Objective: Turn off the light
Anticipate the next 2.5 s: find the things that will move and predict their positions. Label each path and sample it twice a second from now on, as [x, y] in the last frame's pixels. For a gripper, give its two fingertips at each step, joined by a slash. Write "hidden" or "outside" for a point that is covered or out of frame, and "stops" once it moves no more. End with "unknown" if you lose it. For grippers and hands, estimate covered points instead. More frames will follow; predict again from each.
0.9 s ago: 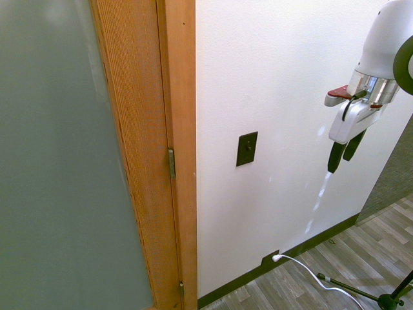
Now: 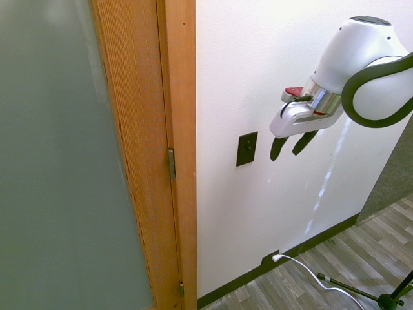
robot gripper: [273, 160]/[295, 154] [249, 150]/[276, 144] [247, 149]/[264, 145] [247, 151]/[254, 148] [248, 152]/[252, 150] [248, 157]/[251, 155]

